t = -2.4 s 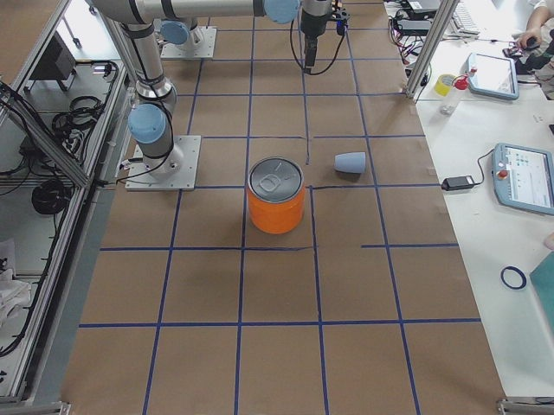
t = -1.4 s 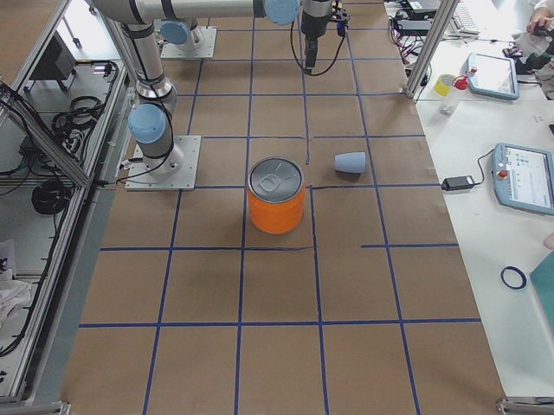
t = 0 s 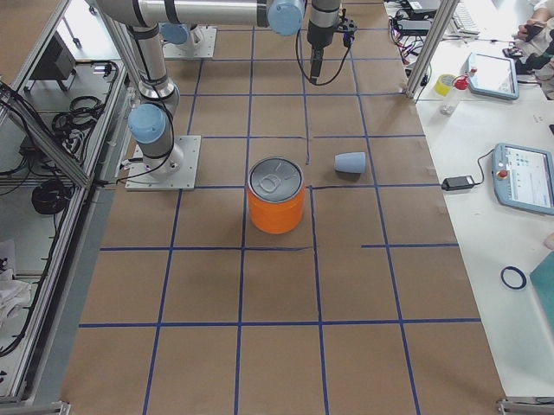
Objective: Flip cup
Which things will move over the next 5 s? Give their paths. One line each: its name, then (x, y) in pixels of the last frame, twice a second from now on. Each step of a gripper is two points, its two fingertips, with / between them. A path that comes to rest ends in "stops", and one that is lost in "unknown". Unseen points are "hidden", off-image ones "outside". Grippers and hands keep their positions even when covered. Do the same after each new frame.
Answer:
light blue cup: (351, 163) (351, 163) (351, 163) (351, 163) (352, 156) (353, 148) (347, 128) (333, 91) (323, 74) (315, 74) (308, 74)
robot's right gripper: (315, 66)/(313, 84) (339, 106)/(340, 125) (355, 137)/(357, 155) (354, 151)/(357, 168) (351, 156)/(353, 173) (352, 157)/(354, 171) (352, 118)/(358, 130) (333, 80)/(346, 86) (316, 73)/(332, 72) (306, 71)/(322, 68) (301, 76)/(317, 73)

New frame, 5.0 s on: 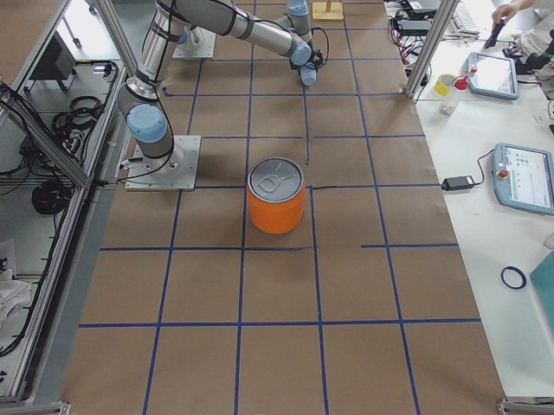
robot's right gripper: (301, 75)/(317, 73) (301, 75)/(316, 73) (301, 75)/(317, 72) (302, 75)/(317, 72) (303, 71)/(321, 68) (305, 63)/(324, 61) (313, 66)/(331, 71) (329, 77)/(335, 94) (320, 69)/(321, 87) stops

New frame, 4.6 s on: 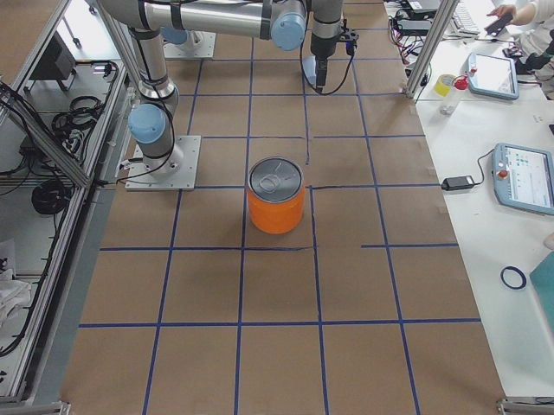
light blue cup: (311, 71) (311, 71) (311, 71) (311, 71) (311, 71) (311, 71) (311, 71) (311, 70) (318, 61) (324, 51) (328, 42)
robot's left gripper: outside outside outside outside/(308, 3) (314, 18)/(317, 26) (310, 43)/(312, 48) (311, 53)/(314, 56) (313, 61)/(316, 62) (314, 64)/(316, 64) (325, 52)/(325, 52) (334, 35)/(334, 36)
robot's right gripper: (319, 75)/(319, 92) (317, 70)/(316, 88) (310, 66)/(310, 83) stops

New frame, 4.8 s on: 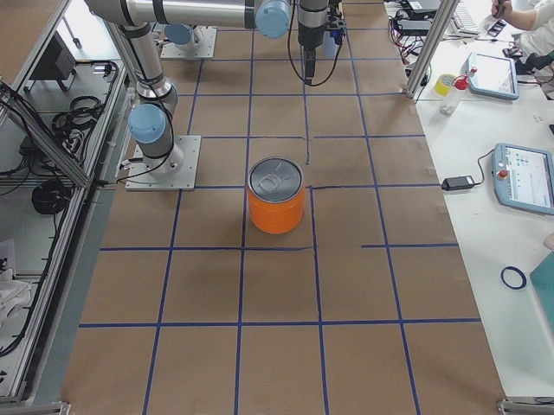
light blue cup: (328, 45) (328, 37) stops
robot's left gripper: (333, 38)/(334, 38) (335, 30)/(335, 31) (335, 29)/(335, 30) (334, 27)/(334, 27) (333, 27)/(333, 27) (332, 30)/(332, 30) (332, 26)/(334, 32) (328, 10)/(331, 19) outside outside outside

